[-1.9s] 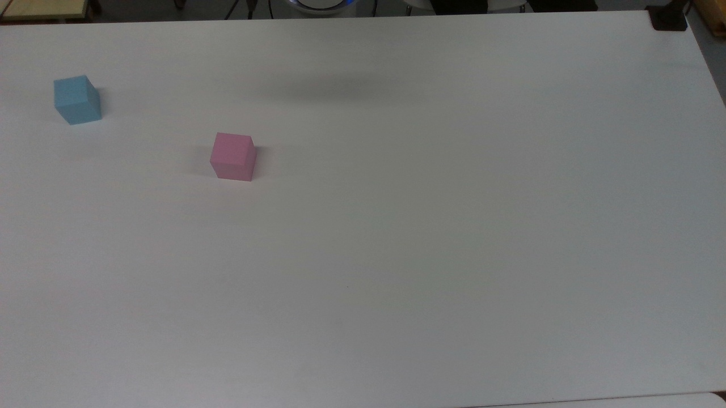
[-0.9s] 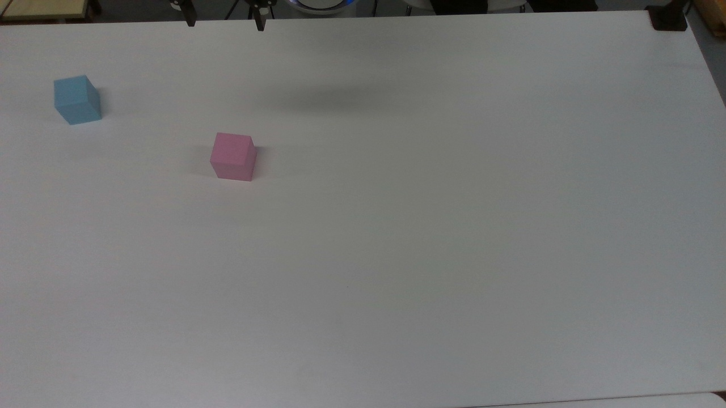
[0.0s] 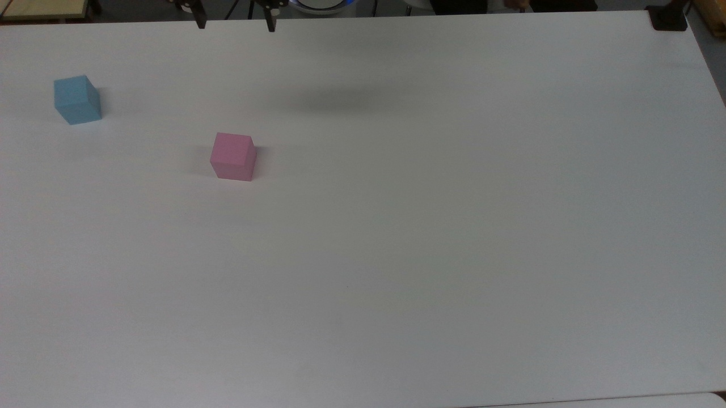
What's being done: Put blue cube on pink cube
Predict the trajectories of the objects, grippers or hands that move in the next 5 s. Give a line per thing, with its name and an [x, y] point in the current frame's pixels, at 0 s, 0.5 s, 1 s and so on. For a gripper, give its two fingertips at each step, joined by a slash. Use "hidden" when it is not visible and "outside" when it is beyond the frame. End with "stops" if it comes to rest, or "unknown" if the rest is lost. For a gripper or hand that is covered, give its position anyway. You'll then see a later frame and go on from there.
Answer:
black two-finger gripper: [202, 27]/[272, 31] [218, 36]/[288, 37] [219, 37]/[288, 39] [219, 37]/[288, 39] [218, 37]/[288, 39] [206, 34]/[276, 38] [144, 25]/[214, 26] [92, 57]/[155, 52] [58, 91]/[116, 83] [47, 87]/[103, 80] [54, 99]/[107, 93]

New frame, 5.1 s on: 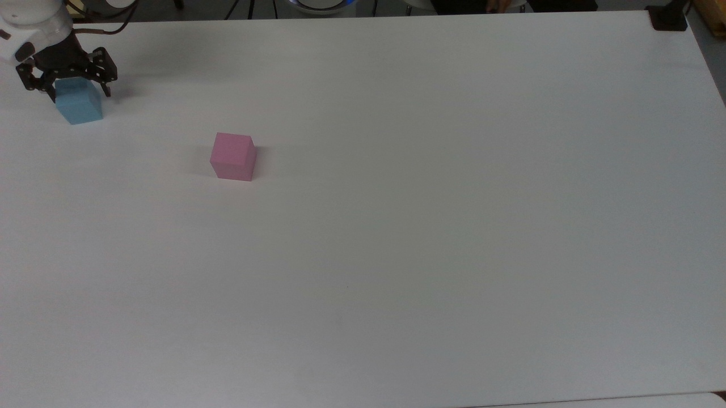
blue cube: [78, 100] [82, 90] [85, 56] [112, 34] [169, 52] [199, 94] [210, 126] [217, 133] [227, 135] stops
black two-finger gripper: [56, 102]/[109, 95] [60, 89]/[98, 90] [61, 52]/[103, 55] [85, 26]/[131, 34] [140, 43]/[187, 56] [174, 86]/[217, 99] [188, 119]/[227, 131] [195, 128]/[234, 139] [204, 135]/[247, 143] [197, 133]/[251, 144] [164, 63]/[227, 79]

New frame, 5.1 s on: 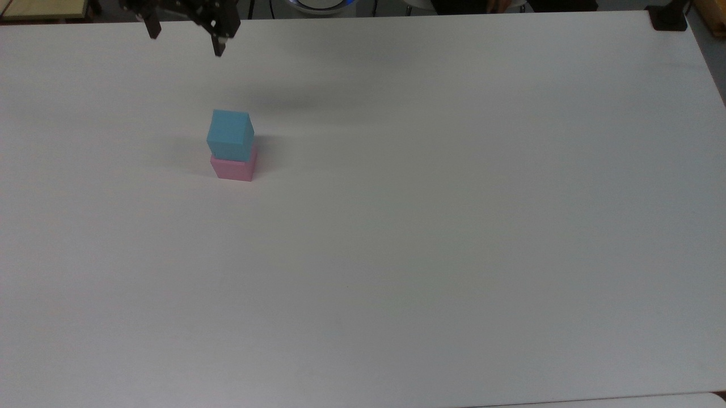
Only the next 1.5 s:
black two-finger gripper: [153, 37]/[218, 56] [190, 0]/[262, 8] [214, 2]/[288, 4] [214, 7]/[288, 9]

